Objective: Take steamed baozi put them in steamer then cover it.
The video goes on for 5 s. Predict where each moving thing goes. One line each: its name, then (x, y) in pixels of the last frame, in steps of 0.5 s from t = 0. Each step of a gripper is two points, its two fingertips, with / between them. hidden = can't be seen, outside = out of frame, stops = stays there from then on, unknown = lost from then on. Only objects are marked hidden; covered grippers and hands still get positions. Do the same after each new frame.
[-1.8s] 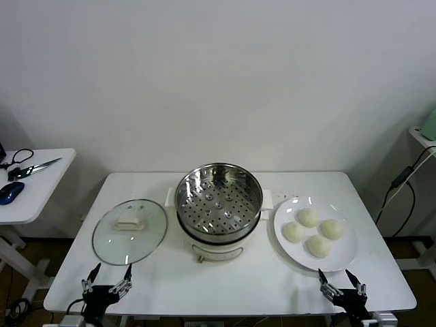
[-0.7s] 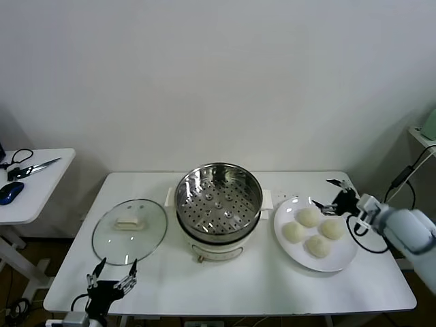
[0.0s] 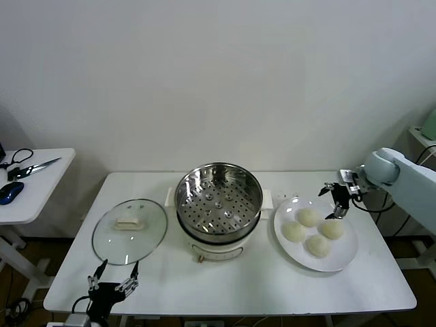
white baozi: (308, 217) (308, 217) (308, 217) (302, 198) (288, 182) (243, 177) (222, 180) (219, 185) stops
robot's right gripper: (320, 200)/(326, 223) (310, 206)/(316, 227) (309, 209)/(314, 228) (305, 203)/(310, 220) (270, 155)/(283, 171) (219, 169)/(239, 177) (213, 181)/(232, 184) (211, 182)/(232, 187) (215, 170)/(239, 177) (284, 165)/(303, 184) (310, 202)/(320, 225)

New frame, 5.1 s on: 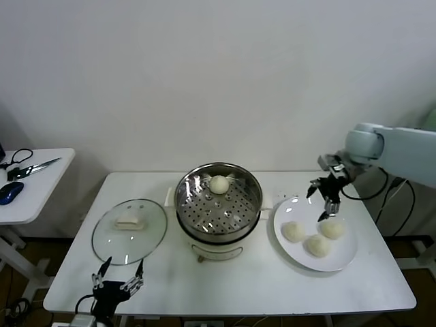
white baozi: (294, 232) (294, 232) (294, 214) (294, 197) (281, 179) (227, 168) (208, 188) (198, 202) stops
robot's right gripper: (309, 206)/(318, 229) (299, 216)/(304, 239) (294, 223)/(298, 243) (294, 209)/(298, 227) (271, 156)/(277, 175) (211, 168)/(215, 188) (198, 188)/(202, 207) (196, 193)/(201, 214) (218, 173)/(225, 196) (300, 194)/(310, 219) (323, 226)/(331, 251)

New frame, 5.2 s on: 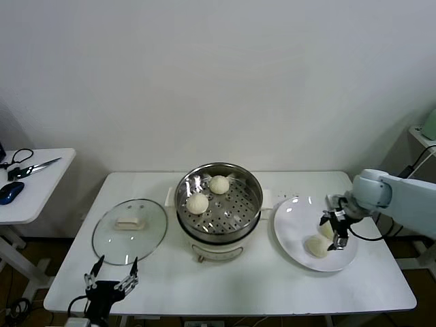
white baozi: (318, 246) (318, 246) (299, 208) (279, 170) (235, 182) (218, 212) (217, 223) stops
robot's right gripper: (322, 230)/(329, 255) (318, 237)/(324, 260) (313, 222)/(320, 242) (268, 158)/(284, 175) (214, 191)/(237, 197) (208, 218)/(230, 221) (205, 223)/(232, 226) (231, 190)/(257, 200) (320, 180)/(337, 201) (341, 207)/(351, 230) (336, 219)/(343, 241)

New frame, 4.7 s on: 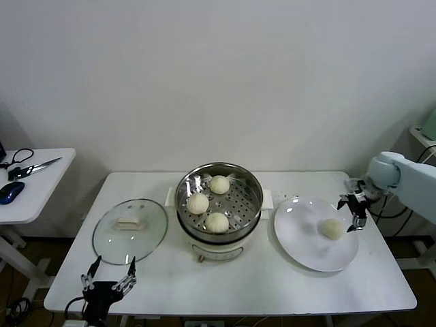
white baozi: (332, 229) (332, 229) (306, 199) (280, 169) (252, 180) (237, 195) (239, 201) stops
robot's left gripper: (101, 256)/(134, 256) (101, 258)/(134, 258) (102, 257)/(135, 257) (104, 254)/(137, 255) (100, 253)/(134, 253) (100, 252)/(133, 253) (100, 252)/(134, 252) (100, 250)/(133, 250) (101, 240)/(135, 242) (106, 225)/(138, 230) (97, 219)/(129, 226)
robot's right gripper: (341, 214)/(350, 237) (333, 220)/(339, 241) (328, 212)/(334, 230) (282, 159)/(287, 179) (239, 174)/(245, 194) (238, 190)/(244, 209) (240, 193)/(247, 213) (235, 179)/(242, 202) (251, 138)/(243, 162) (301, 136)/(281, 152) (344, 198)/(320, 203)

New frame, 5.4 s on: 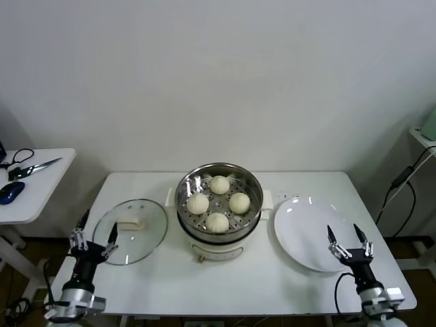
glass lid with white handle: (130, 232) (130, 232) (130, 232) (130, 232) (130, 232) (129, 215) (129, 198) (135, 185) (167, 188) (200, 192) (224, 195)
robot's left gripper: (88, 210)/(115, 222) (107, 221)/(120, 235) (114, 218)/(123, 232) (118, 208)/(125, 222) (122, 210)/(125, 217) (120, 214)/(121, 215) (92, 185)/(94, 187) (127, 160)/(128, 162) (194, 161)/(195, 163) (221, 166)/(222, 168) (217, 171)/(217, 173)
robot's right gripper: (353, 229)/(326, 229) (357, 249)/(329, 247) (359, 255)/(331, 252) (361, 258)/(332, 254) (358, 258)/(329, 254) (358, 258)/(329, 254) (363, 257)/(333, 253) (363, 254)/(333, 249) (362, 248)/(333, 244) stops

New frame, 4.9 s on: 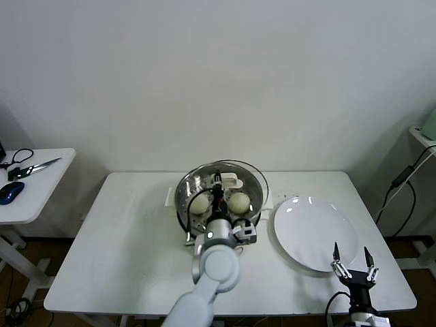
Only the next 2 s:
robot's left gripper: (218, 170)/(219, 172) (214, 173)/(214, 175) (213, 175)/(214, 178) (211, 172)/(216, 187) (193, 178)/(213, 198)
robot's right gripper: (362, 250)/(333, 245) (364, 249)/(334, 244) (362, 248)/(333, 244) (358, 246)/(329, 241) (349, 242)/(320, 239)

